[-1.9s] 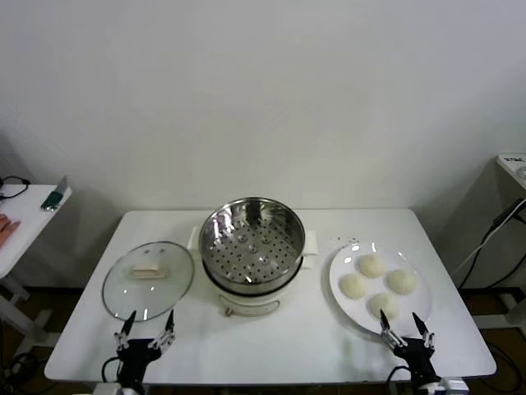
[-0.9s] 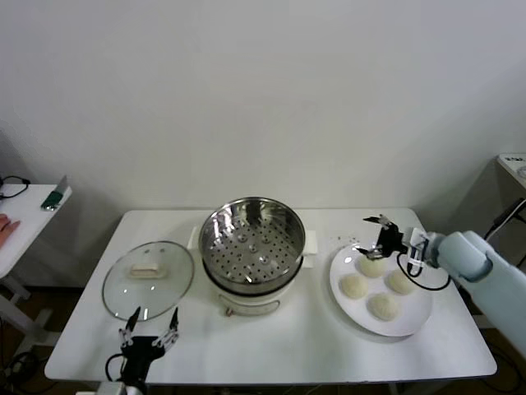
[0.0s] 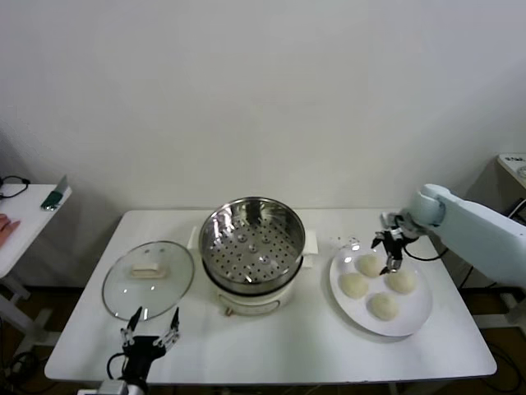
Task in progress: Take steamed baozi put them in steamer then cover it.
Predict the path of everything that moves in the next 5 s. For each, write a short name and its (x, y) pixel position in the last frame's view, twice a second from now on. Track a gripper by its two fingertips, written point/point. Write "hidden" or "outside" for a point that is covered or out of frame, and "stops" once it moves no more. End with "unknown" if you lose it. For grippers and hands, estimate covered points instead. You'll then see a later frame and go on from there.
white steamed baozi: (371, 265) (369, 265) (367, 260) (338, 212) (279, 214) (268, 218) (257, 222) (253, 224) stops
robot's right gripper: (372, 251)/(378, 277) (369, 253)/(374, 276) (366, 243)/(370, 263) (313, 190)/(329, 209) (255, 216)/(278, 222) (243, 220)/(265, 223) (238, 216)/(266, 221) (297, 203)/(327, 216) (352, 247)/(370, 276) (359, 269)/(367, 299) (353, 271)/(357, 296)

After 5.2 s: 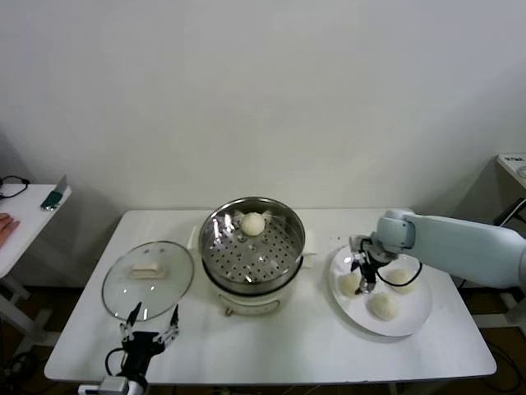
white steamed baozi: (353, 285) (348, 245) (326, 213) (251, 213) (226, 237) (228, 244) stops
white steamed baozi: (384, 306) (384, 306) (384, 306) (384, 306) (384, 306) (384, 306) (384, 306) (384, 306) (384, 306) (383, 301) (363, 282)
robot's right gripper: (352, 272)/(355, 295) (356, 253)/(361, 274) (314, 189)/(320, 212) (241, 207)/(245, 230) (226, 229)/(229, 251) (231, 224)/(236, 252) (329, 225)/(340, 253) (375, 272)/(385, 303) (382, 287)/(390, 318) (381, 294)/(387, 316) (364, 229)/(376, 249)

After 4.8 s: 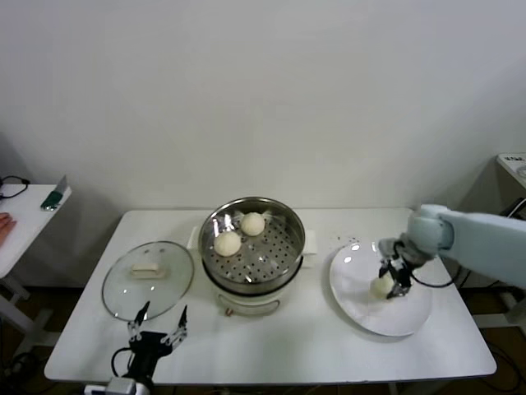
white steamed baozi: (383, 286) (332, 275) (282, 264) (251, 263) (251, 267) stops
white steamed baozi: (402, 281) (402, 281) (402, 281) (402, 281) (402, 281) (402, 281) (402, 281) (402, 281) (402, 279) (386, 262) (327, 238)
robot's right gripper: (378, 271)/(387, 292) (309, 197)/(328, 214) (248, 239)/(272, 247) (239, 263)/(262, 268) (235, 257)/(268, 264) (319, 208)/(345, 228) (392, 242)/(407, 270) (402, 262)/(412, 289) (398, 270)/(405, 292) (386, 245)/(393, 265) (317, 198)/(325, 220)

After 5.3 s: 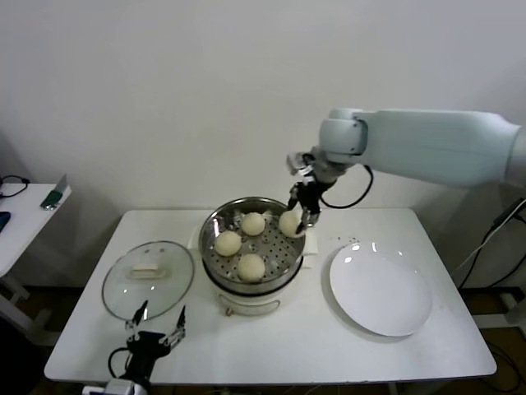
white steamed baozi: (292, 224) (280, 241) stops
glass lid with cream handle: (148, 281) (148, 281) (148, 281) (148, 281) (148, 281) (148, 281) (148, 281) (148, 281) (150, 277) (151, 273) (150, 260)
robot's left gripper: (146, 302)/(183, 306) (143, 301)/(180, 305) (143, 301)/(179, 305) (138, 298)/(175, 301) (134, 284)/(171, 288) (125, 275)/(163, 280) (106, 267)/(138, 279) (126, 265)/(139, 281) (130, 253)/(139, 270) (136, 253)/(140, 262) (140, 254)/(141, 256)
robot's right gripper: (289, 214)/(297, 236) (276, 232)/(284, 252) (270, 227)/(279, 253) (272, 179)/(269, 208) (340, 158)/(318, 178) (389, 213)/(361, 224) (401, 281)/(371, 285) (410, 302)/(378, 303) (419, 312)/(385, 312) stops

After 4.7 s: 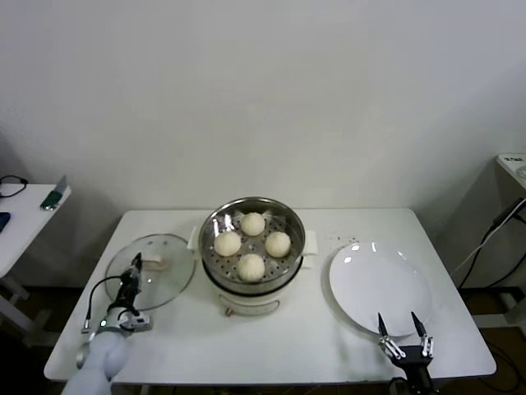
glass lid with cream handle: (150, 272) (150, 252) (150, 232) (160, 217) (211, 227) (261, 236) (256, 239) (253, 240) stops
robot's left gripper: (138, 253)/(140, 258) (135, 251)/(136, 253) (108, 223)/(109, 224) (135, 191)/(136, 193) (208, 195)/(209, 197) (245, 209)/(245, 211) (244, 213)/(245, 215) (243, 215)/(243, 217) (238, 217)/(238, 219) (239, 220)/(240, 225) (234, 214)/(242, 234)
robot's right gripper: (417, 315)/(383, 314) (418, 314)/(384, 314) (426, 312)/(391, 310) (428, 307)/(393, 305) (423, 294)/(389, 294) (422, 288)/(388, 287) (424, 289)/(389, 288) (423, 291)/(388, 290) (422, 291)/(387, 290) (419, 292)/(385, 290) (415, 291)/(381, 289)

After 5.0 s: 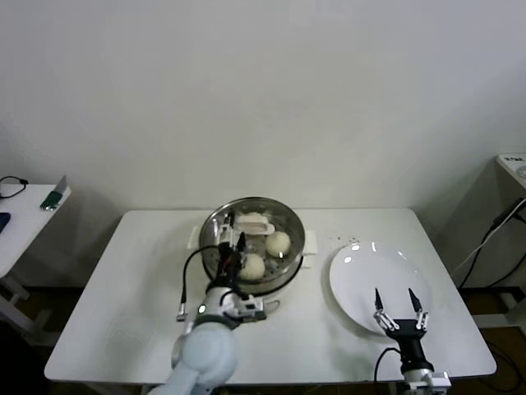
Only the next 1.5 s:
robot's left gripper: (234, 214)/(242, 234) (186, 214)/(216, 233) (127, 259)/(163, 265) (117, 288)/(152, 289)

